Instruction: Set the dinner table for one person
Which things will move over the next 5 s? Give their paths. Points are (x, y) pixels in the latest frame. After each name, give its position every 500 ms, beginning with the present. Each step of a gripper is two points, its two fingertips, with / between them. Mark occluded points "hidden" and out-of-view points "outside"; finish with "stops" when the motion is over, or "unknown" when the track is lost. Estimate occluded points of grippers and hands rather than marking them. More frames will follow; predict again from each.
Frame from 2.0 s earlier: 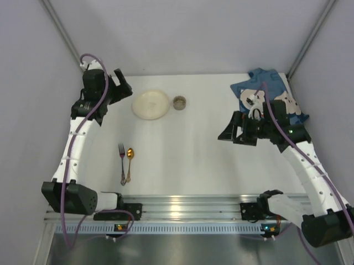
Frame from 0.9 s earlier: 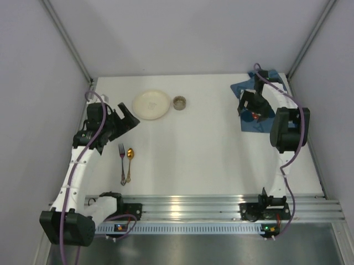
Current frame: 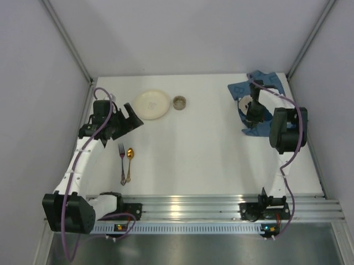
blue cartoon placemat: (265, 105) (233, 133) (230, 135) (230, 135) (230, 136) (230, 137) (230, 137) (230, 137) (221, 137) (210, 141) (205, 150)
robot's left gripper: (127, 132)/(142, 123) (139, 129)/(156, 123) (172, 147)/(190, 147) (189, 152)/(201, 153) (195, 154)/(195, 154) (197, 152)/(197, 152) (189, 146)/(205, 149) (199, 158)/(206, 160) (186, 148)/(186, 148) (155, 164)/(155, 164) (141, 181)/(159, 174)
robot's right gripper: (250, 129)/(250, 129) (199, 146)/(218, 146) (227, 139)/(246, 145) (249, 149)/(268, 159) (255, 154)/(271, 166) (263, 163)/(264, 164) (262, 163)/(262, 163) (260, 162)/(260, 163) (261, 162)/(261, 162) (268, 153)/(268, 153) (257, 171)/(261, 175)

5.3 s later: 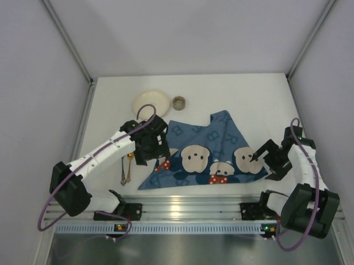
cream plate: (151, 104) (151, 104) (151, 104) (151, 104) (151, 104) (151, 104) (151, 104) (151, 104) (153, 102) (156, 98) (155, 98)
robot's left gripper: (147, 164)/(166, 159) (155, 140)/(172, 139) (162, 138)/(176, 138) (173, 135)/(173, 135) (159, 136)/(159, 136) (146, 131)/(146, 131) (136, 119)/(152, 116) (128, 119)/(143, 114) (131, 120)/(142, 115) (136, 110)/(144, 105) (140, 104)/(148, 98)
robot's right gripper: (252, 161)/(266, 177) (249, 127)/(262, 140) (231, 126)/(241, 133) (228, 128)/(229, 128) (244, 132)/(244, 132) (255, 132)/(256, 132) (245, 120)/(261, 127) (221, 127)/(221, 127) (213, 117)/(213, 118) (209, 128)/(209, 128) (207, 119)/(207, 119)

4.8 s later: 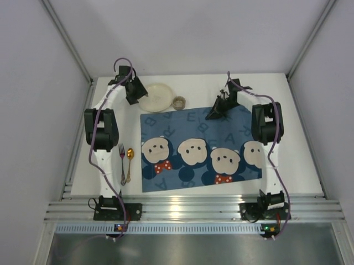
cream plate: (155, 98) (153, 99) (152, 99) (153, 99) (158, 96) (165, 89) (207, 131) (204, 150) stops
robot's left gripper: (138, 102)/(147, 96) (140, 106)/(148, 100) (134, 100)/(142, 94) (135, 109)/(142, 104) (142, 102)/(142, 102) (148, 96)/(148, 96) (193, 133)/(193, 133) (178, 142)/(192, 143) (147, 117)/(162, 112) (135, 130)/(151, 124) (128, 132)/(144, 127)
robot's right gripper: (206, 119)/(206, 119) (212, 124)/(212, 124) (209, 120)/(212, 123) (209, 109)/(222, 118) (210, 108)/(224, 116) (213, 107)/(227, 115) (230, 106)/(244, 116) (229, 101)/(244, 111) (185, 91)/(199, 98) (185, 99)/(197, 105) (187, 104)/(187, 104)

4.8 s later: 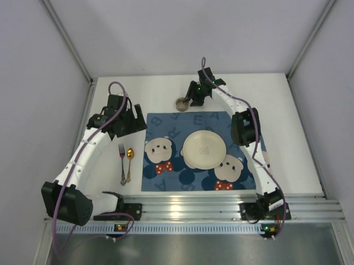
small brown cup: (182, 104) (184, 99) (239, 90) (241, 115) (242, 120) stops
gold spoon: (129, 164) (129, 164) (129, 164) (129, 164) (129, 164) (129, 164) (132, 163) (136, 161) (132, 145) (149, 136) (195, 126)
robot's left gripper: (130, 132)/(146, 127) (128, 132)/(144, 127) (132, 142)/(147, 138) (133, 155)/(148, 150) (124, 151)/(138, 148) (127, 158)/(136, 157) (131, 161)/(137, 159) (135, 158)/(135, 158) (131, 144)/(131, 144) (150, 128)/(150, 128) (191, 122)/(191, 122)
robot's right gripper: (183, 103)/(190, 105) (190, 101)/(190, 101) (245, 94)/(246, 94) (247, 121)/(248, 121) (241, 119)/(257, 125) (248, 115)/(265, 122) (254, 120)/(271, 127) (257, 120)/(274, 128) (254, 119)/(272, 127) (255, 121)/(273, 129) (256, 123)/(275, 132)

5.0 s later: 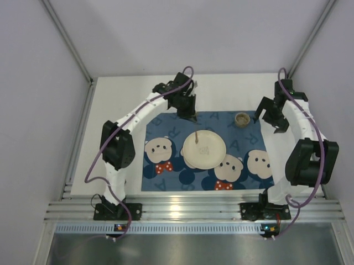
gold spoon: (196, 126) (230, 150) (240, 157) stops
iridescent purple fork: (122, 163) (122, 163) (122, 163) (122, 163) (122, 163) (122, 163) (125, 163) (130, 152) (151, 142) (164, 147) (166, 148)
robot's left gripper: (196, 121)/(196, 121) (236, 146)/(236, 146) (238, 151)/(243, 151) (188, 130)/(205, 127) (118, 164)/(132, 158) (117, 161)/(127, 158) (124, 160)/(125, 159) (123, 158)/(123, 158) (154, 133)/(155, 133) (166, 144)/(167, 145) (143, 123)/(163, 122)
robot's right gripper: (257, 123)/(275, 132) (266, 123)/(286, 135) (258, 137)/(279, 149) (245, 139)/(266, 146) (239, 140)/(260, 146) (240, 140)/(262, 145) (241, 139)/(263, 145) (242, 138)/(264, 144) (243, 138)/(266, 143) (245, 138)/(268, 143) (249, 131)/(273, 135)

